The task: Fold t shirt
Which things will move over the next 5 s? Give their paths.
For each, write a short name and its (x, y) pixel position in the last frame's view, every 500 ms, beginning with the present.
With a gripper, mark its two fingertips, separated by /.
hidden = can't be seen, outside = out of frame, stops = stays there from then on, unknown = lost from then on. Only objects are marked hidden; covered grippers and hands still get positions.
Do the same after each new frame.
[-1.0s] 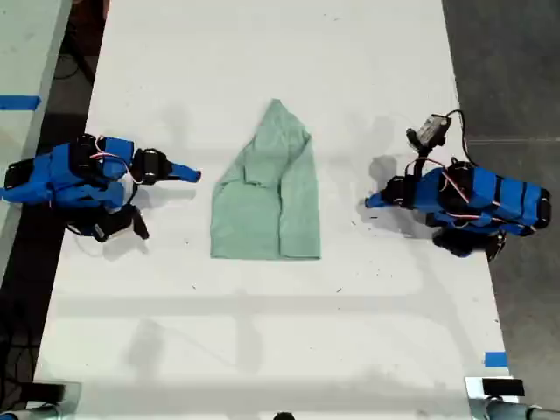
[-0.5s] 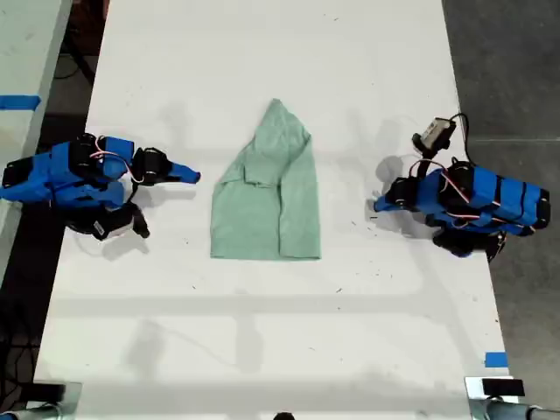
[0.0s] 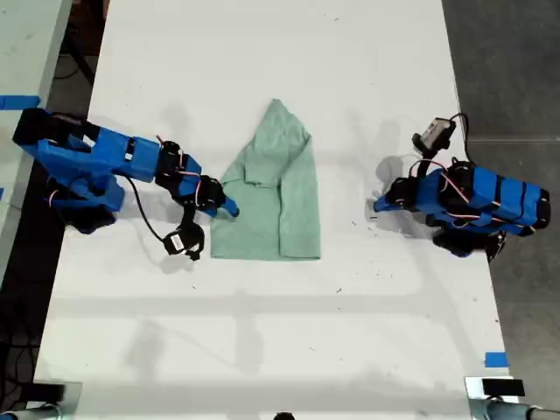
robot's left gripper: (222, 213)/(234, 213) (213, 216)/(226, 216) (215, 211)/(216, 211) (249, 205)/(249, 205) (274, 211)/(274, 211) (278, 214)/(292, 216) (248, 161)/(248, 161) (204, 182)/(204, 182) stops

